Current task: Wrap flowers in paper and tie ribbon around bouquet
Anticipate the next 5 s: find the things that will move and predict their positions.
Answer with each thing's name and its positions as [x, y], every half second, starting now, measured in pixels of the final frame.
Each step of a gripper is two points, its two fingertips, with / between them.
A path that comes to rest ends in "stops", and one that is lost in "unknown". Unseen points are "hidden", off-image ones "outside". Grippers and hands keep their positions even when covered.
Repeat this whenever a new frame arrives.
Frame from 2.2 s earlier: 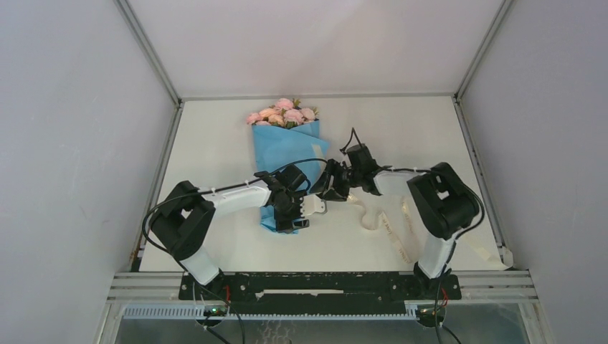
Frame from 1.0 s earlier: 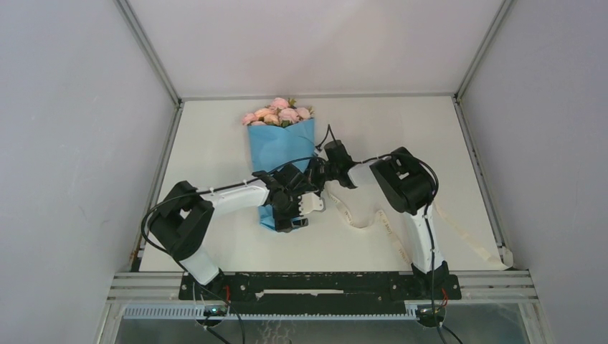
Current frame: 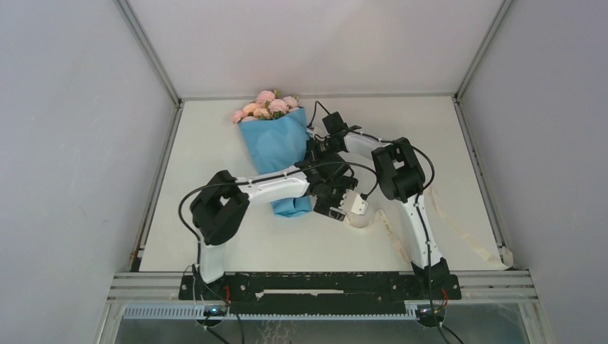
pink flower bouquet in blue paper: [276, 147] [278, 147] [282, 147] [293, 143] [307, 148] [312, 165] [315, 177] [316, 178] [316, 180] [315, 185] [313, 196]
cream ribbon: [408, 226] [408, 226] [408, 236] [395, 241] [383, 235] [368, 223] [357, 214] [353, 212] [356, 209] [362, 208] [363, 213]
robot's left gripper: [340, 189]/[331, 211] [336, 198]/[336, 200] [303, 258]/[303, 258] [257, 238]/[257, 238] [247, 203]/[247, 203] [243, 169]/[243, 169] [249, 151]/[249, 151] [318, 199]/[318, 199] [322, 202]/[322, 202] stops
robot's right gripper: [300, 173]/[300, 173] [303, 172]/[303, 172] [305, 168]/[305, 168] [314, 162]/[314, 162] [320, 169]/[320, 169] [327, 193]/[327, 193] [327, 213]/[327, 213] [327, 205]/[331, 207] [321, 201]/[321, 201] [298, 242]/[298, 242] [306, 272]/[306, 272]

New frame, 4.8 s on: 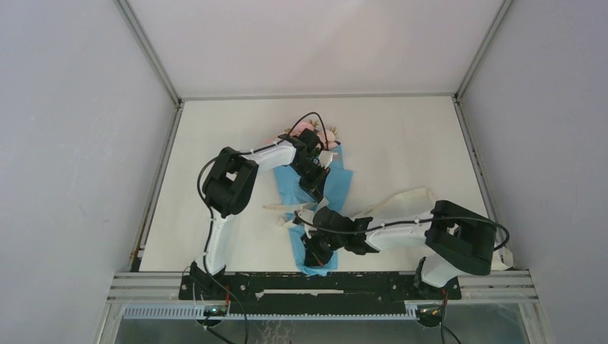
pink flower bouquet in blue paper: [313, 195] [313, 196] [313, 196] [313, 196] [313, 196] [313, 196] [313, 196] [313, 196] [308, 190] [305, 187] [305, 186]
cream ribbon: [365, 213] [363, 213] [363, 213] [363, 213] [363, 214] [363, 214] [363, 214] [362, 214] [329, 209] [309, 213] [304, 212]
robot's left gripper: [322, 202]/[322, 202] [322, 202]/[322, 202] [322, 202]/[322, 202] [322, 202]/[322, 202] [321, 202]/[321, 202] [322, 202]/[322, 202] [322, 202]/[322, 202] [321, 202]/[321, 202] [318, 197]/[318, 197] [314, 193]/[314, 193] [293, 179]/[293, 179]
robot's right gripper: [305, 266]/[305, 266] [301, 267]/[301, 267] [307, 275]/[307, 275] [317, 274]/[317, 274] [344, 196]/[360, 195] [439, 195]/[451, 217] [431, 192]/[442, 208] [408, 196]/[408, 196] [370, 180]/[370, 180] [298, 214]/[298, 214] [304, 214]/[304, 214]

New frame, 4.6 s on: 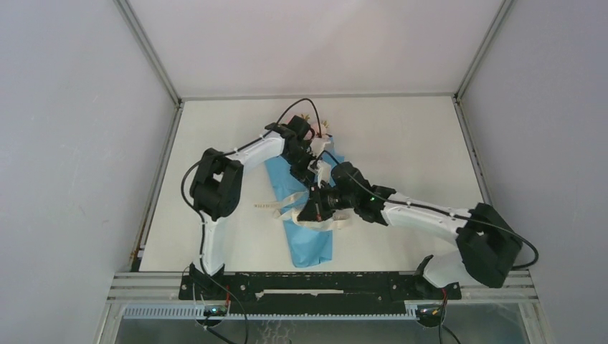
cream ribbon: [306, 215] [303, 211] [301, 208] [303, 204] [305, 202] [303, 203] [303, 204] [303, 204] [303, 204] [305, 200] [307, 197]
robot's left gripper: [312, 189]/[312, 189] [285, 182]/[285, 182] [288, 227]/[288, 227] [314, 191]/[314, 191] [314, 185]/[314, 185] [313, 186]/[313, 186] [314, 186]/[314, 186] [296, 171]/[300, 185] [298, 179]/[301, 190] [304, 177]/[304, 177] [304, 161]/[304, 161]
robot's right gripper: [298, 218]/[298, 218] [310, 205]/[310, 205] [302, 181]/[302, 181] [309, 171]/[314, 173] [324, 173]/[326, 174] [313, 187]/[320, 188] [313, 193]/[313, 193] [315, 193]/[315, 193] [317, 193]/[317, 193] [321, 192]/[321, 192] [322, 198]/[322, 198]

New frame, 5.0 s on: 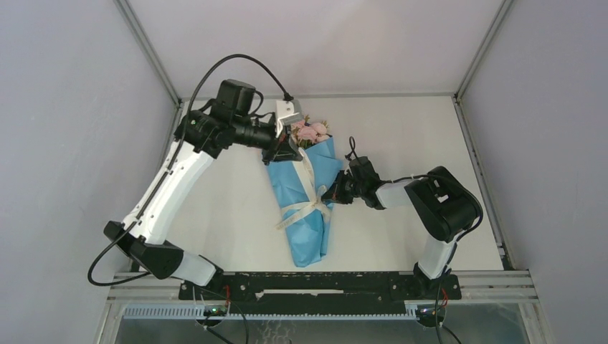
cream ribbon: [307, 197] [302, 201] [297, 205] [295, 208] [296, 206] [296, 207] [290, 212] stops
robot's left gripper: [302, 158]/[302, 158] [246, 158]/[246, 158] [225, 190]/[231, 203] [260, 180]/[263, 199] [225, 173]/[232, 196] [268, 179]/[274, 195] [272, 180]/[281, 198] [283, 199]/[284, 211] [284, 190]/[285, 202] [285, 191]/[285, 191] [253, 146]/[253, 146]

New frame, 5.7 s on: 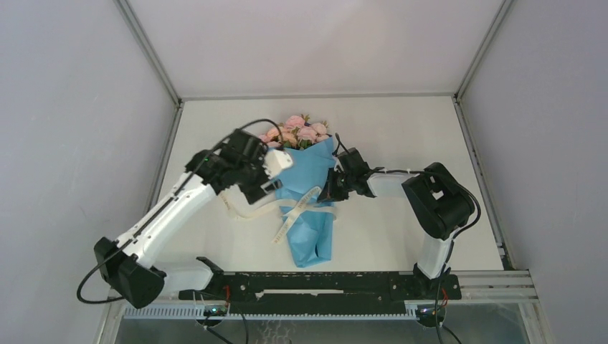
robot's left gripper: [252, 173]/[263, 194] [307, 196]/[306, 217] [313, 207]/[311, 217] [312, 207]/[312, 207] [315, 199]/[315, 199] [314, 196]/[314, 196] [316, 195]/[316, 195] [317, 195]/[317, 195] [317, 196]/[317, 196] [317, 197]/[317, 197] [317, 190]/[317, 190]
robot's right gripper: [318, 200]/[318, 200] [319, 204]/[319, 204] [319, 207]/[319, 207] [321, 209]/[321, 209] [320, 214]/[324, 216] [327, 205]/[334, 207] [339, 187]/[344, 188] [331, 214]/[334, 215] [326, 210]/[332, 212] [327, 202]/[335, 205] [333, 200]/[333, 200]

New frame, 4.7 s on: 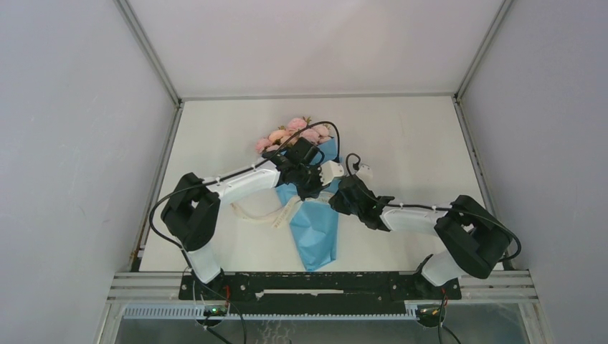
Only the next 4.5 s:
cream ribbon: [281, 204] [283, 201] [285, 205] [286, 207] [286, 205] [286, 203] [286, 200] [286, 197] [291, 197] [296, 197]
robot's left gripper: [317, 196]/[317, 196] [317, 187]/[317, 187] [309, 178]/[314, 193] [300, 167]/[302, 194] [318, 204]/[317, 226] [315, 213]/[315, 213] [306, 196]/[306, 196] [286, 158]/[286, 158] [305, 163]/[305, 163] [306, 162]/[306, 162]
robot's right gripper: [332, 200]/[333, 201] [330, 206]/[330, 206] [326, 222]/[326, 222] [323, 209]/[323, 209] [321, 191]/[321, 191] [325, 186]/[327, 187] [327, 190]/[330, 192] [324, 201]/[326, 202] [319, 181]/[329, 173] [309, 182]/[316, 174]

